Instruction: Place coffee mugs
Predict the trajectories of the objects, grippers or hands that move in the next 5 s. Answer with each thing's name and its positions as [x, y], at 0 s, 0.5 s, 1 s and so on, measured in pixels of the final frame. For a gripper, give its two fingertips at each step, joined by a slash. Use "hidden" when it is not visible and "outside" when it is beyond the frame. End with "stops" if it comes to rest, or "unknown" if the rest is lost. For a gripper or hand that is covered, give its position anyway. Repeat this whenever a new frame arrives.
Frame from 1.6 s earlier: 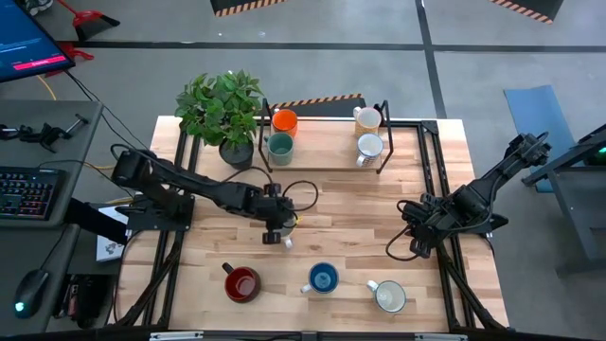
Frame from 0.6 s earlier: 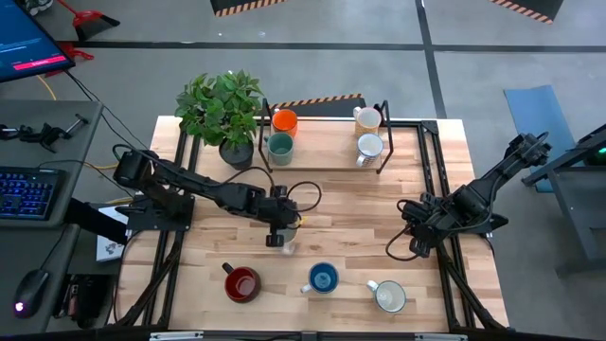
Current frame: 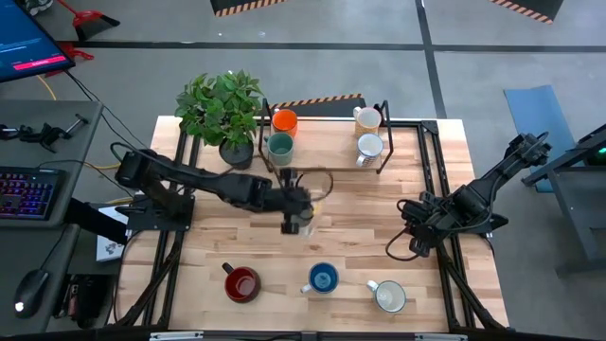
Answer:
cream mug: [305, 216] [316, 183] [327, 150] [323, 143] [314, 144] stops
robot's left gripper: [307, 200]/[307, 200] [322, 145]/[322, 145] [332, 134]/[332, 135] [320, 130]/[320, 130] [315, 130]/[315, 130] [317, 137]/[317, 138] [314, 138]/[314, 139] [314, 137]/[314, 139] [313, 132]/[313, 138] [313, 128]/[313, 135] [304, 141]/[305, 149]

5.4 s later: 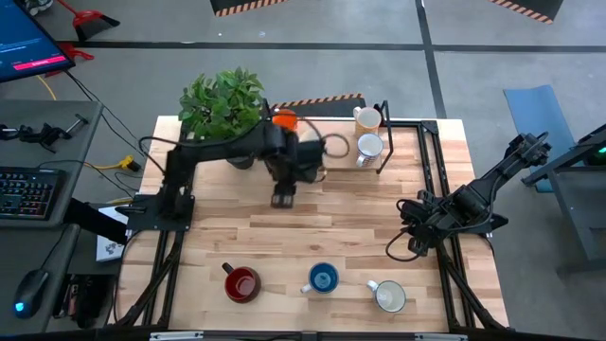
robot's left gripper: [292, 182]/[291, 189] [237, 198]/[237, 205] [227, 208]/[227, 215] [234, 210]/[234, 217] [234, 207]/[235, 214] stops
robot's right gripper: [402, 229]/[403, 225] [378, 221]/[379, 217] [345, 175]/[347, 171] [319, 147]/[320, 143] [316, 163]/[316, 159] [322, 161]/[322, 157] [322, 159]/[322, 158] [318, 154]/[318, 153] [322, 149]/[322, 148] [313, 168]/[313, 167] [305, 154]/[306, 153]

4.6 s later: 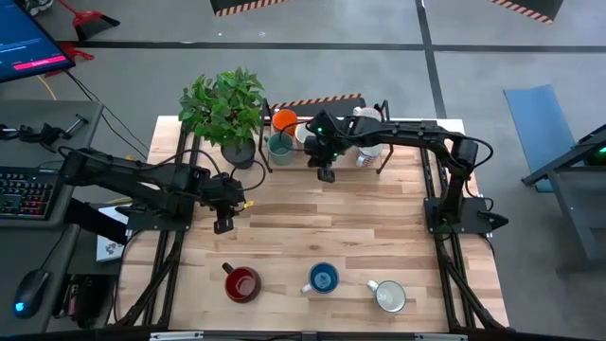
cream mug: [308, 138] [307, 135] [307, 131] [309, 128] stops
robot's right gripper: [309, 166]/[309, 165] [305, 153]/[305, 152] [310, 142]/[311, 140] [314, 136]/[314, 134] [315, 135]/[315, 134] [326, 141]/[326, 140] [329, 132]/[330, 130] [327, 135]/[327, 134] [319, 139]/[319, 137] [314, 139]/[314, 138] [323, 140]/[323, 138]

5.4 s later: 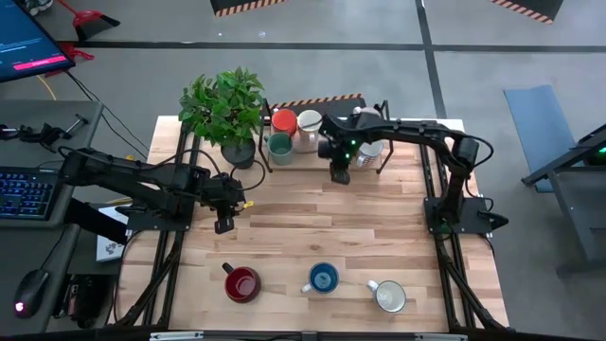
dark mug with red interior: [241, 283] [241, 283] [241, 283] [241, 283] [241, 283] [241, 283] [241, 283] [241, 283] [243, 282] [253, 268] [283, 222]
robot's left gripper: [238, 207]/[239, 214] [238, 207]/[239, 214] [244, 206]/[245, 213] [250, 205]/[251, 212] [280, 238]/[275, 248] [233, 246]/[229, 258] [234, 254]/[234, 266] [241, 265]/[240, 277] [248, 265]/[247, 276] [259, 255]/[259, 256] [291, 212]/[290, 212]
robot's right gripper: [330, 174]/[331, 173] [376, 228]/[376, 228] [392, 235]/[392, 234] [378, 257]/[378, 257] [372, 248]/[371, 246] [373, 251]/[370, 244] stops

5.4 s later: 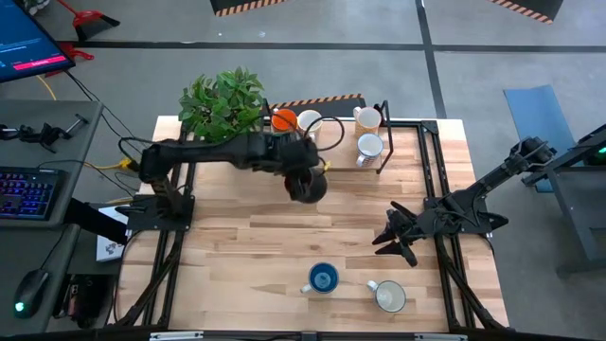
dark mug with red interior: [308, 185] [305, 191] [303, 198] stops
robot's left gripper: [307, 167]/[307, 167] [308, 180]/[308, 181] [306, 185]/[306, 185] [305, 185]/[305, 186] [306, 183]/[305, 187] [310, 176]/[308, 186] [286, 194]/[286, 205] [222, 220]/[224, 231] [231, 244]/[231, 255] [236, 242]/[235, 253] [240, 242]/[239, 253]
robot's right gripper: [375, 253]/[373, 245] [374, 251]/[372, 244] [375, 251]/[372, 244] [375, 252]/[372, 244] [375, 252]/[372, 244] [375, 252]/[373, 244] [370, 244]/[368, 235] [368, 241]/[366, 233] [360, 234]/[357, 226] [340, 249]/[338, 240] [324, 265]/[320, 256]

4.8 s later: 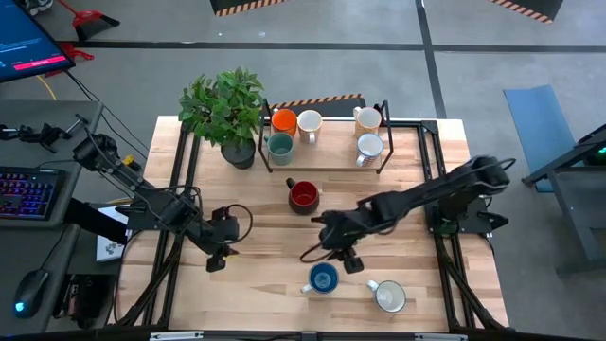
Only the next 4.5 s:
white mug with blue interior: [322, 278] [322, 278] [324, 281] [322, 277] [313, 263] [315, 215] [321, 167] [326, 146] stops
robot's right gripper: [328, 259]/[324, 249] [322, 273]/[319, 264] [319, 275]/[316, 266] [315, 266]/[315, 265] [309, 249]/[309, 249] [313, 207]/[313, 207] [323, 153]/[323, 153] [321, 134]/[321, 134] [319, 143]/[319, 143] [332, 138]/[332, 138]

